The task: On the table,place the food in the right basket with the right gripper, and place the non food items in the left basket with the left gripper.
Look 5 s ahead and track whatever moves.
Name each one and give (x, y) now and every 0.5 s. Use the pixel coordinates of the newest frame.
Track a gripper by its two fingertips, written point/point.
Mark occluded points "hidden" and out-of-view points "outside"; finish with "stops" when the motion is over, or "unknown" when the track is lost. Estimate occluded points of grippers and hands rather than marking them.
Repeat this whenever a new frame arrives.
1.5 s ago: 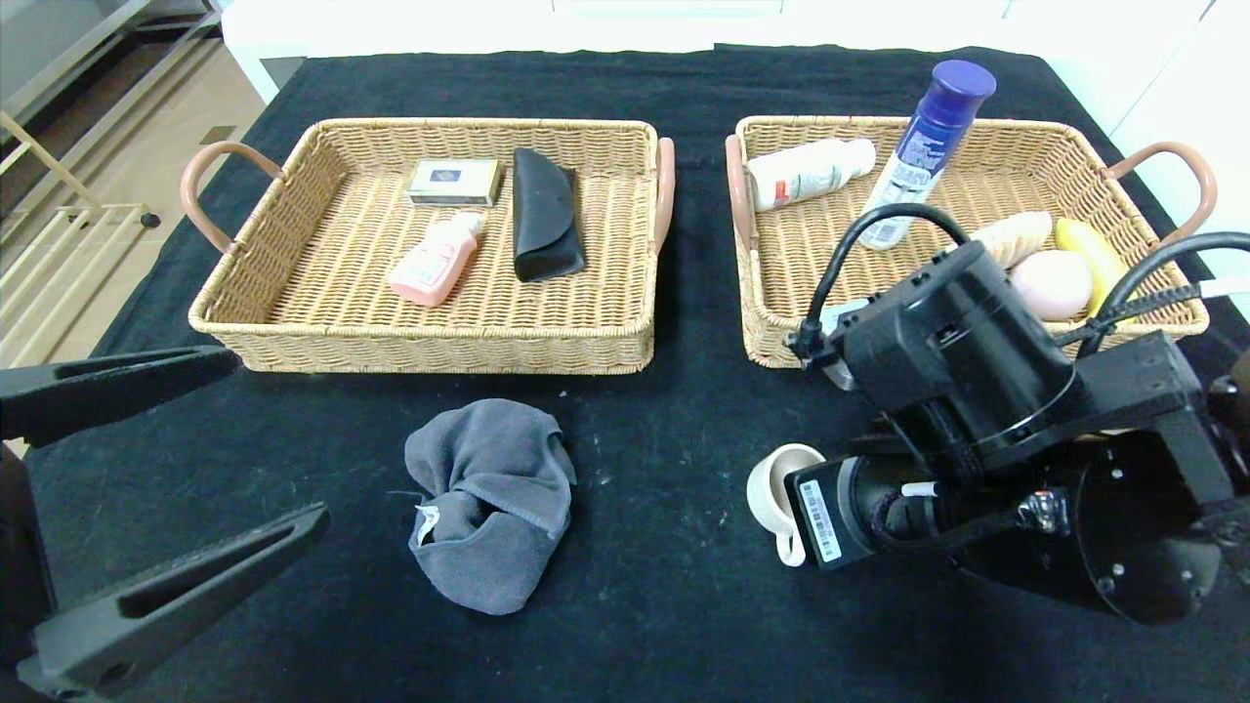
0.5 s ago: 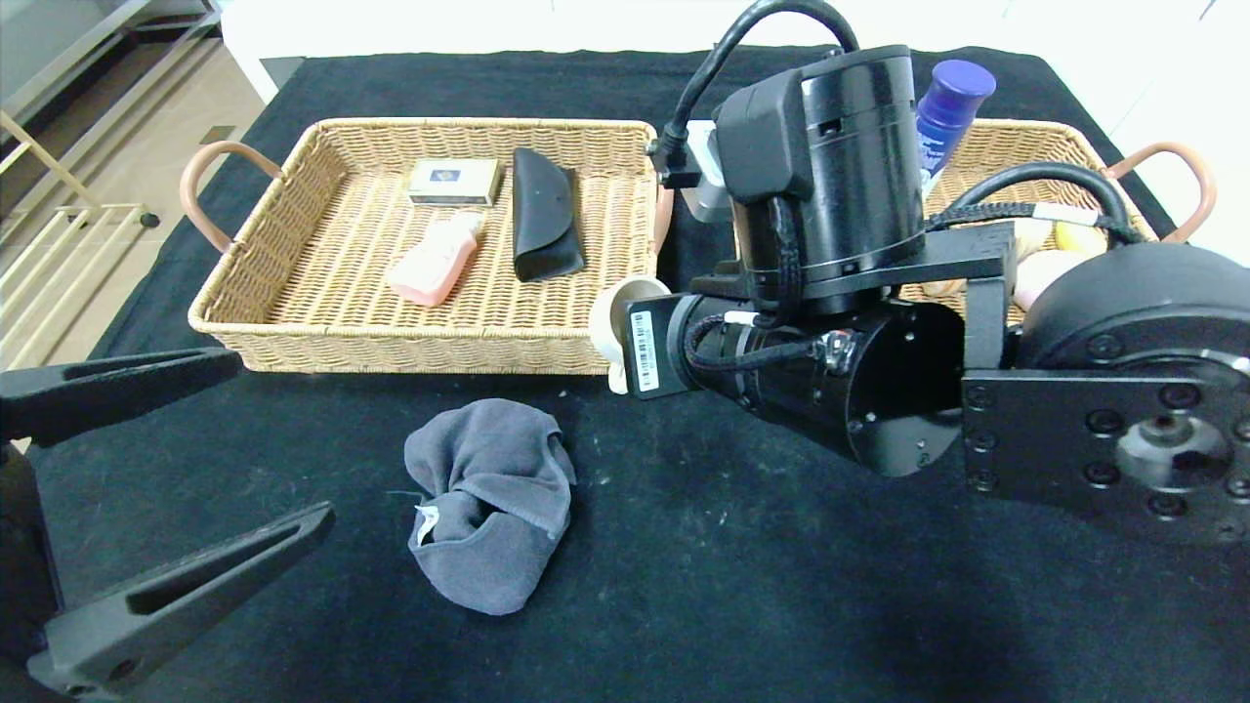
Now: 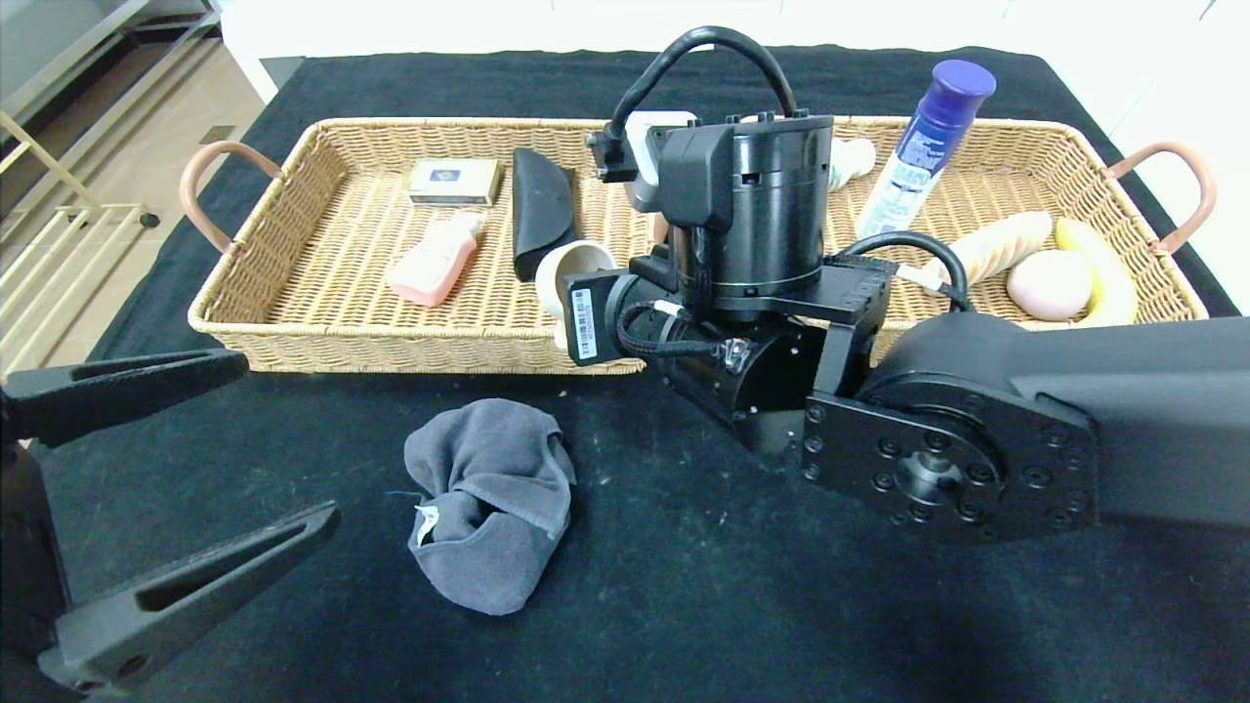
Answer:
small cream cup: (574, 287) (552, 286) (529, 286) (516, 289) stops
robot's left gripper: (243, 369)/(321, 516) (243, 368)/(322, 515) (164, 248)/(251, 401) outside (189, 282)/(274, 433) (247, 373)/(325, 520) (247, 374)/(325, 520) (258, 376)/(336, 520) (276, 378)/(351, 519) (344, 423)/(406, 580) (264, 426)/(369, 522)
robot's right gripper: (602, 275)/(609, 274) (588, 254)/(595, 253) (564, 250)/(612, 243) (548, 255)/(632, 242) (536, 255)/(636, 240) (532, 260)/(639, 243) (543, 274)/(655, 252) (587, 328)/(703, 289) (708, 426)/(802, 363) (803, 460)/(874, 388) (822, 471)/(893, 397)

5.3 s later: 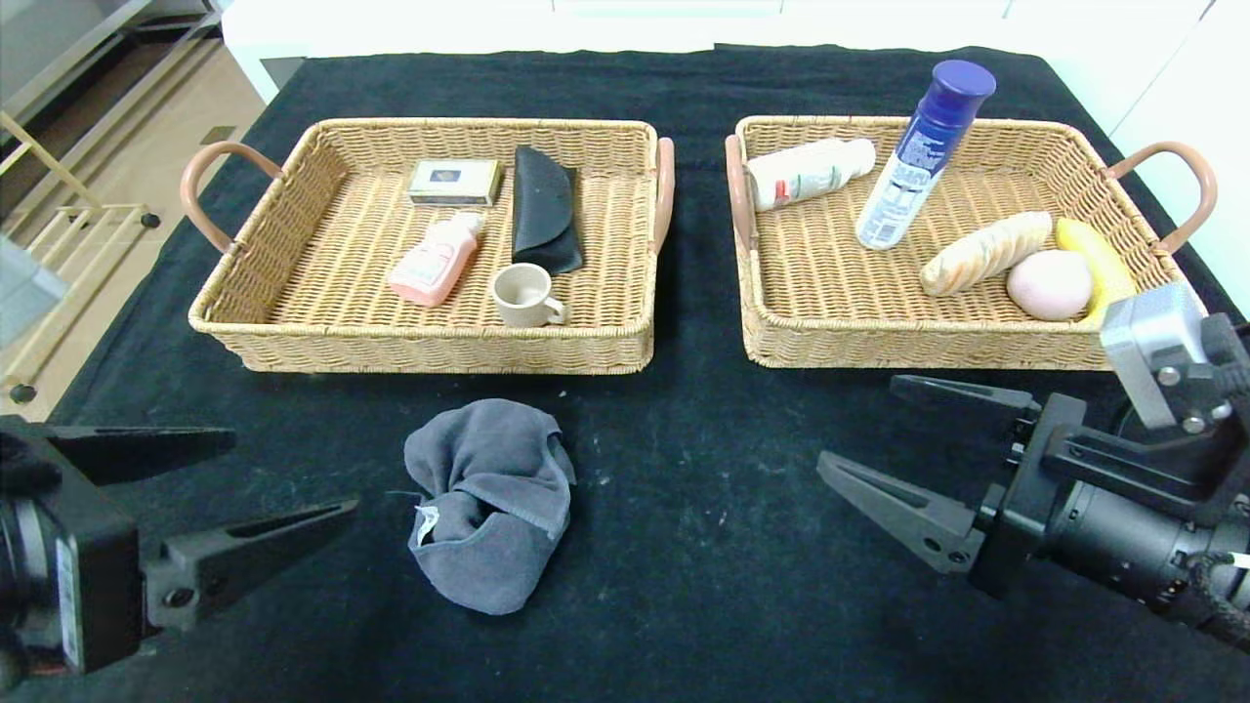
gray cloth: (490, 502) (490, 502) (490, 502) (492, 504) (491, 505) (490, 506) (487, 503) (453, 482) (375, 410) (407, 269) (447, 205)
robot's left gripper: (230, 443)/(342, 509) (319, 450)/(449, 449) (394, 479)/(517, 476) (418, 502)/(536, 500) (443, 511)/(516, 511) (472, 511)/(483, 511) (472, 512)/(483, 512) (433, 490)/(445, 490) (355, 417)/(368, 417) (393, 278)/(405, 277) (433, 218)/(443, 217)

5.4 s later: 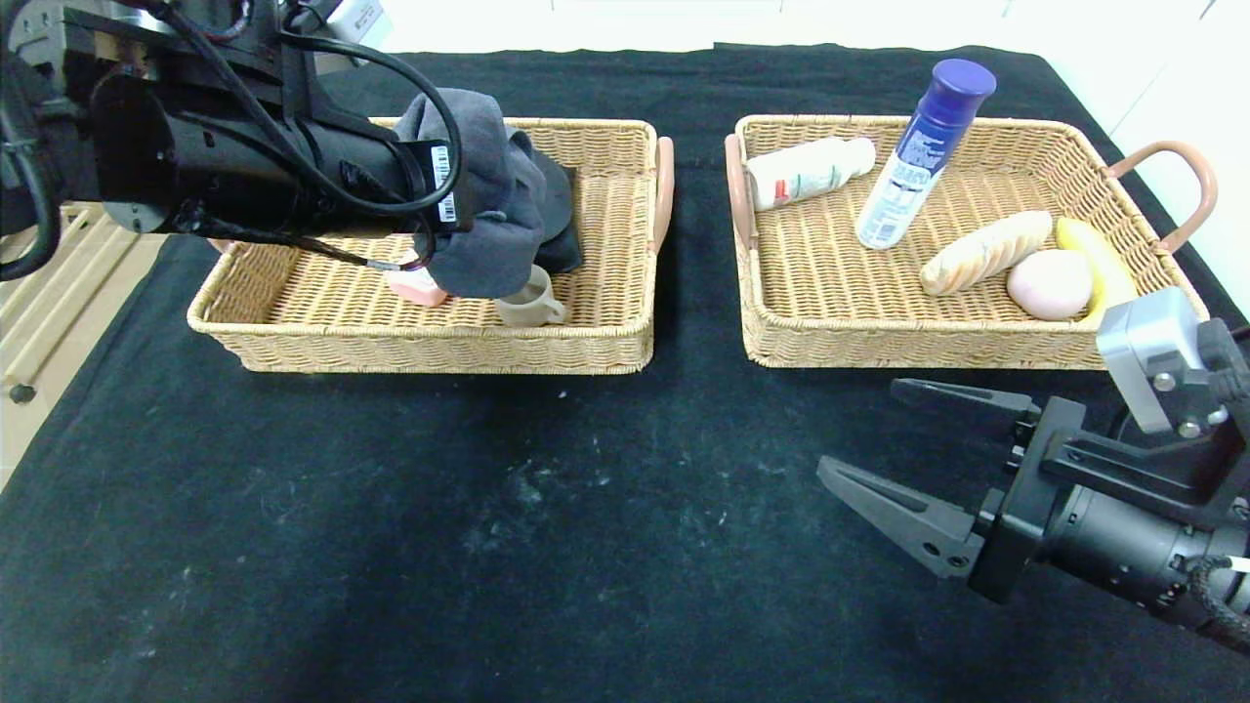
gray cloth: (478, 193) (501, 230) (492, 236) (479, 256) stops
robot's left gripper: (460, 204)/(470, 203) (459, 218)/(503, 214) (437, 220)/(515, 214) (403, 246)/(498, 249) (366, 254)/(472, 262) (288, 270)/(412, 283) (105, 361)/(247, 389) outside outside stops
robot's right gripper: (832, 466)/(903, 390) (841, 460)/(912, 382) (840, 462)/(911, 384) (840, 464)/(911, 385) (835, 476)/(905, 393) (834, 478)/(904, 395) (838, 469)/(908, 389) (924, 494)/(999, 418) outside outside outside

